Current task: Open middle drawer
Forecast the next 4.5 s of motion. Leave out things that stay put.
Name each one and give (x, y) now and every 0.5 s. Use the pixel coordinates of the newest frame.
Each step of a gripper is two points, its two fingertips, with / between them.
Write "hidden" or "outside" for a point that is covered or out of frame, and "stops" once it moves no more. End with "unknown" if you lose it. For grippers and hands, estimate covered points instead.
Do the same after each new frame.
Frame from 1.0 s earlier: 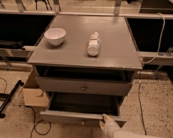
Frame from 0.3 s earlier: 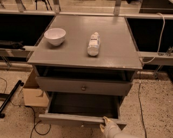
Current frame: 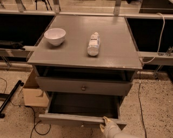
gray wooden drawer: (83, 109) (83, 110) (83, 111) (83, 111) (83, 112) stops
robot gripper: (104, 117)/(101, 125) (104, 118)/(101, 125) (104, 119)/(101, 126) (104, 120)/(101, 128) (104, 121)/(101, 129) (105, 123)/(101, 130) (105, 123)/(101, 130) (106, 122)/(103, 129) (110, 118)/(108, 123) (112, 116)/(112, 120)

